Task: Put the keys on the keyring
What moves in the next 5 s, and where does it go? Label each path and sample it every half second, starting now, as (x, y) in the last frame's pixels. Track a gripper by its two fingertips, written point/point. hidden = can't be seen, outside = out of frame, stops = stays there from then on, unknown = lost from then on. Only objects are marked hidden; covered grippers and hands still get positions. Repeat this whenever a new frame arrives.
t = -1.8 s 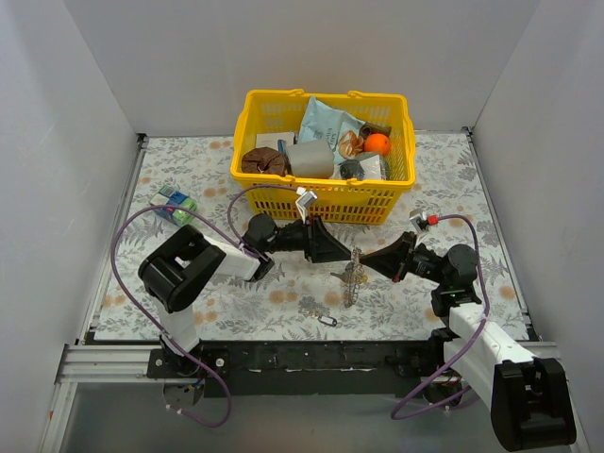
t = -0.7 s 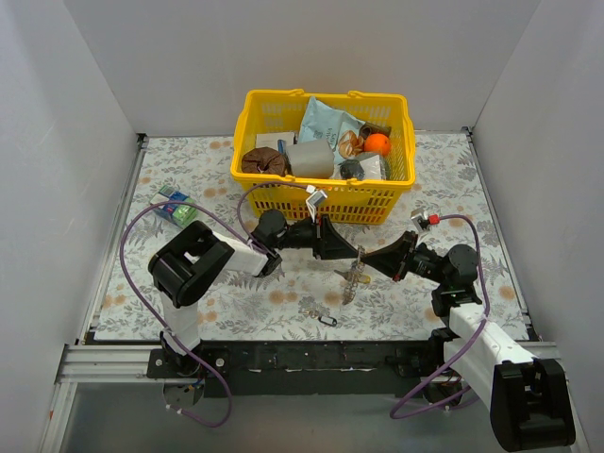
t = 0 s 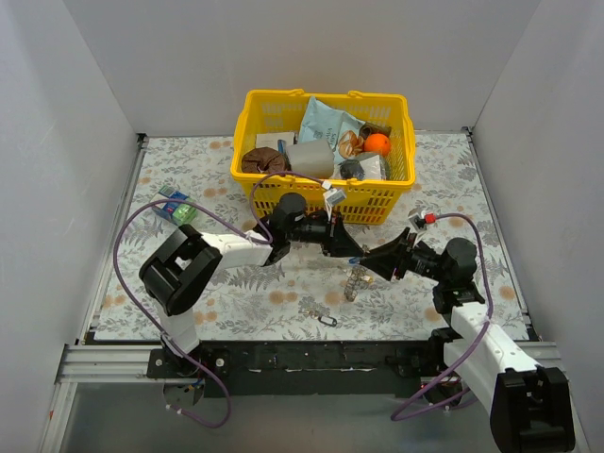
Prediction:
key with blue tag: (353, 262) (348, 263) (343, 264) (340, 266) (339, 267) (337, 268) (334, 271) stops
key with yellow tag: (365, 278) (362, 277) (360, 276) (358, 276) (358, 276) (359, 277) (354, 278) stops
robot's left gripper: (364, 254)/(365, 254) (359, 254)/(360, 255) (354, 260)/(354, 261) (354, 262)/(354, 263) (355, 262)/(355, 263) (355, 262)/(355, 263) (355, 258)/(357, 267) (342, 245)/(346, 256) (346, 244)/(348, 255) (350, 256)/(352, 265) (352, 260)/(354, 267)
robot's right gripper: (360, 260)/(364, 253) (362, 251)/(369, 241) (360, 259)/(366, 247) (358, 265)/(361, 255) (357, 263)/(359, 258) stops

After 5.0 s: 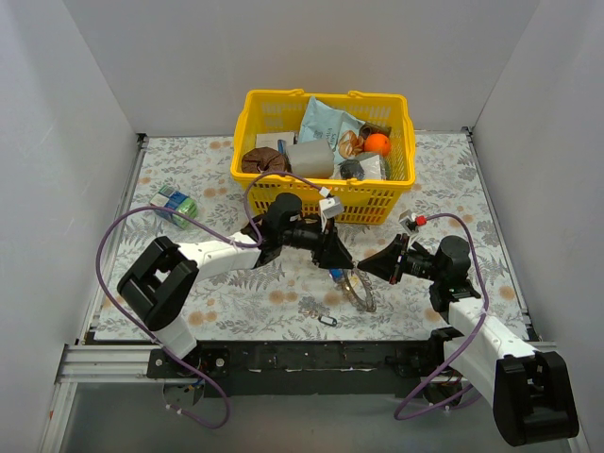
large metal keyring: (359, 288) (357, 286) (356, 288) (356, 290) (353, 288) (350, 284) (350, 283) (350, 283) (350, 283) (349, 278) (348, 272)
key with blue tag: (336, 276) (334, 273) (334, 272) (337, 274) (339, 276) (350, 274) (351, 274) (348, 275) (346, 275) (344, 272) (342, 270)
key with yellow tag: (353, 282) (351, 281) (350, 281) (349, 284) (352, 284) (359, 283) (361, 282) (360, 282) (360, 282) (357, 270) (354, 258)
robot's right gripper: (358, 263)/(358, 263) (358, 262)/(358, 262) (357, 264)/(360, 258) (357, 265)/(357, 263) (357, 262)/(357, 262) (358, 261)/(358, 261) (358, 262)/(358, 262) (358, 262)/(358, 262) (358, 262)/(358, 262) (358, 262)/(358, 262) (358, 264)/(365, 252)

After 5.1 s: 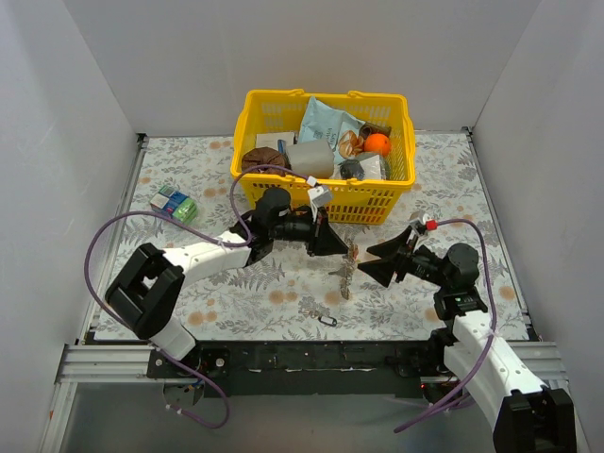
large metal keyring: (348, 271) (320, 250) (298, 258) (292, 264) (292, 268) (284, 267) stops
key with black tag: (324, 319) (324, 319) (324, 319) (324, 319) (324, 319) (324, 319) (324, 319) (324, 319) (324, 319) (324, 317) (328, 299)
key with blue tag: (342, 269) (314, 246) (290, 254) (279, 262) (279, 264) (274, 262) stops
key with yellow tag: (353, 255) (326, 249) (304, 254) (292, 258) (292, 262) (285, 259) stops
robot's left gripper: (348, 249)/(348, 250) (318, 226)/(318, 227) (292, 232)/(292, 232) (284, 243)/(285, 243) (282, 249)/(282, 250) (277, 246)/(277, 246) stops
robot's right gripper: (358, 264)/(367, 249) (358, 265)/(369, 251) (345, 276)/(356, 262) (325, 300)/(337, 283) (323, 305)/(333, 290) (316, 311)/(321, 304) (315, 313)/(319, 308) (316, 313)/(318, 310) (317, 314)/(318, 312) (319, 316)/(319, 316) (320, 304)/(320, 304)

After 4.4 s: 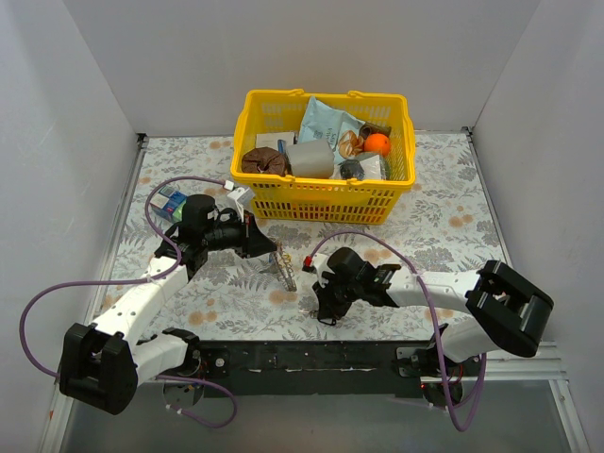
large metal keyring: (284, 267) (285, 267) (286, 268) (289, 272) (294, 283) (299, 291) (300, 291) (302, 292) stops
key with black tag: (324, 319) (328, 301) (332, 284) (335, 275) (333, 276) (331, 277) (327, 277) stops
key with blue tag: (271, 263) (271, 263) (272, 263) (273, 265) (274, 267) (276, 270) (279, 271) stops
key with yellow tag: (286, 259) (286, 259) (287, 259) (284, 264) (273, 274) (267, 280) (269, 280) (271, 279) stops
robot's left gripper: (277, 246)/(277, 246) (277, 246)/(277, 246) (277, 247)/(278, 247) (289, 252)/(289, 253) (307, 266)/(308, 267) (313, 269)/(314, 270) (316, 272)/(317, 273) stops
robot's right gripper: (319, 316)/(319, 316) (320, 308)/(320, 308) (327, 287)/(327, 287) (340, 266)/(340, 266) (339, 265)/(339, 265) (332, 273)/(332, 273) (328, 272)/(328, 272) stops

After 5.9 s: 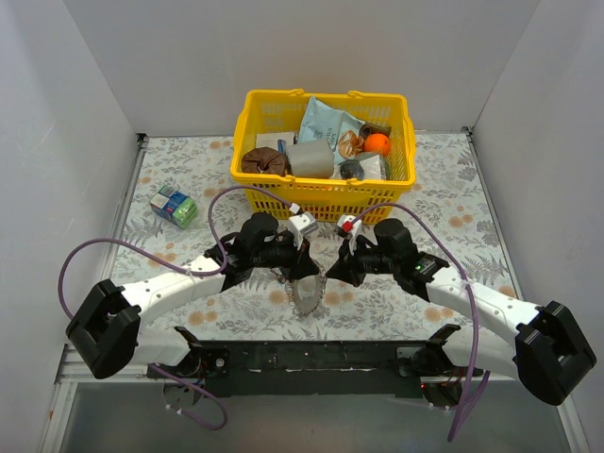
large metal keyring: (308, 289) (317, 284) (319, 283) (317, 284) (315, 285) (312, 287) (310, 289) (314, 286) (318, 285) (321, 286) (323, 288)
key with blue tag: (283, 274) (294, 275) (295, 275) (295, 275) (291, 275) (286, 275) (282, 276) (291, 277) (298, 278) (307, 279) (315, 281)
key with yellow tag: (279, 276) (297, 277) (299, 277) (298, 277) (294, 276) (289, 275) (285, 275) (296, 275) (307, 275) (317, 273) (324, 270)
robot's right gripper: (326, 273)/(326, 273) (327, 273)/(327, 273) (332, 266)/(332, 266) (330, 267)/(330, 267) (327, 270)/(327, 270) (325, 268)/(325, 268) (325, 268)/(325, 268) (325, 267)/(325, 267) (325, 267)/(325, 267) (327, 265)/(333, 254) (327, 272)/(335, 251)

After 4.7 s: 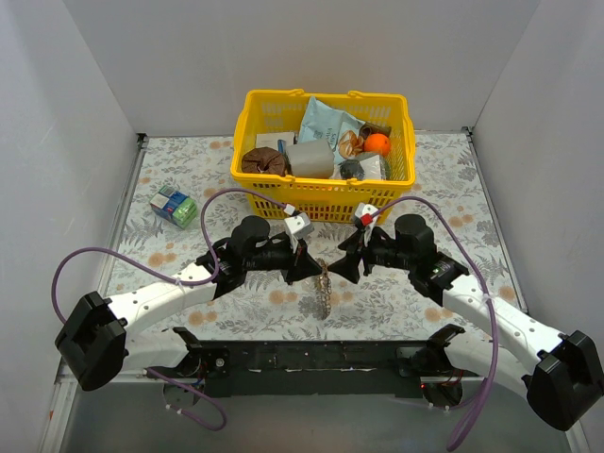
large metal keyring: (323, 288) (323, 289) (322, 293) (323, 293) (323, 297) (319, 296) stops
key with black tag: (326, 276) (326, 276) (327, 279) (327, 279) (332, 282) (341, 288) (343, 291) stops
key with blue tag: (313, 280) (316, 282) (316, 284) (318, 284) (316, 287) (292, 282) (288, 278) (292, 277) (296, 277) stops
key with yellow tag: (322, 271) (325, 270) (324, 281) (325, 282) (322, 287) (299, 282) (295, 279) (297, 279) stops
robot's left gripper: (322, 270)/(323, 271) (323, 271)/(324, 272) (324, 273)/(325, 274) (324, 274)/(324, 275) (318, 262)/(324, 276) (318, 262)/(326, 277) (329, 271)/(334, 284) (335, 279)/(336, 289) (338, 283)/(339, 289) (340, 287)/(341, 288) (340, 288)/(340, 289)
robot's right gripper: (327, 267)/(337, 247) (326, 279)/(329, 257) (325, 277)/(325, 270) (325, 272)/(325, 272) (329, 274)/(329, 274) (338, 279)/(338, 279) (340, 288)/(340, 288) (339, 287)/(339, 287) (339, 286)/(339, 286) (340, 286)/(340, 286) (337, 286)/(344, 273)

